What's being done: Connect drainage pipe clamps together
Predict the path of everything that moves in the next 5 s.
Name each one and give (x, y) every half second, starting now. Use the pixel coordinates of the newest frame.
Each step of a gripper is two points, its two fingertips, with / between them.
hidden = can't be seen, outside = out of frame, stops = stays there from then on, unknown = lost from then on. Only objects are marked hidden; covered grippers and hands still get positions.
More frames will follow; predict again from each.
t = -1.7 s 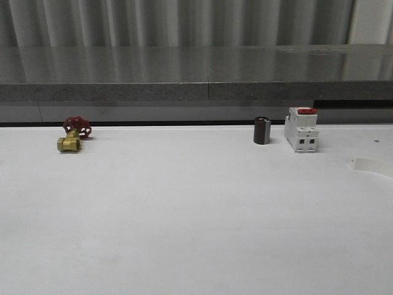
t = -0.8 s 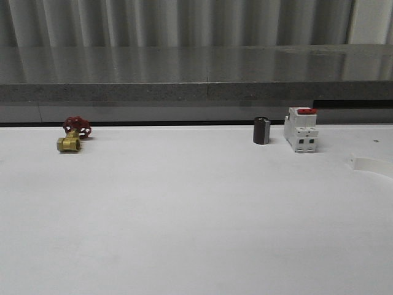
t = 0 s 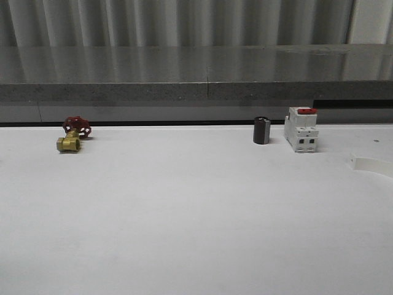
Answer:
white half-ring pipe clamp: hidden hidden hidden hidden hidden hidden (59, 136) (160, 174) (164, 170) (163, 175) (164, 183)
robot's left gripper: outside outside outside outside outside outside (57, 128)/(68, 126) (134, 182)/(144, 180) (141, 178)/(151, 176) (141, 185)/(150, 183) (129, 184)/(171, 177)

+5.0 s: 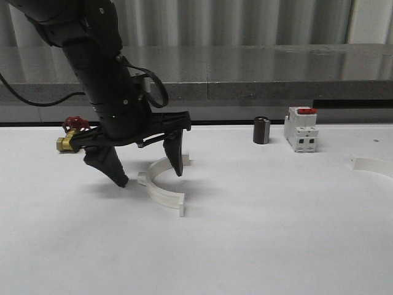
white half-ring pipe clamp: (389, 181) (389, 181) (389, 181) (389, 181) (389, 181) (389, 181) (389, 181) (390, 181) (391, 179) (338, 159) (263, 152)
robot's left gripper: (129, 184)/(171, 177) (95, 85)/(138, 80) outside outside outside stops
robot's right gripper: outside outside outside outside outside outside outside outside outside (371, 158)/(387, 161) (274, 151)/(289, 153)

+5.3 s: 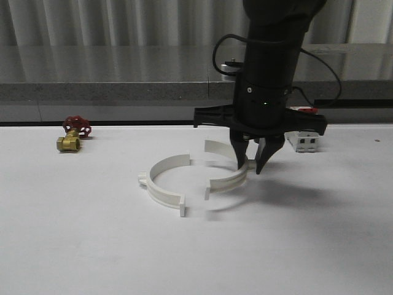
white half-ring pipe clamp: (229, 168) (223, 176) (216, 181) (211, 181) stops
robot's right gripper: (242, 168)/(256, 170) (237, 177)/(251, 178) (229, 182)/(243, 183) (224, 181)/(238, 183) (211, 179)/(244, 183) (222, 116)/(259, 120) outside outside outside outside outside

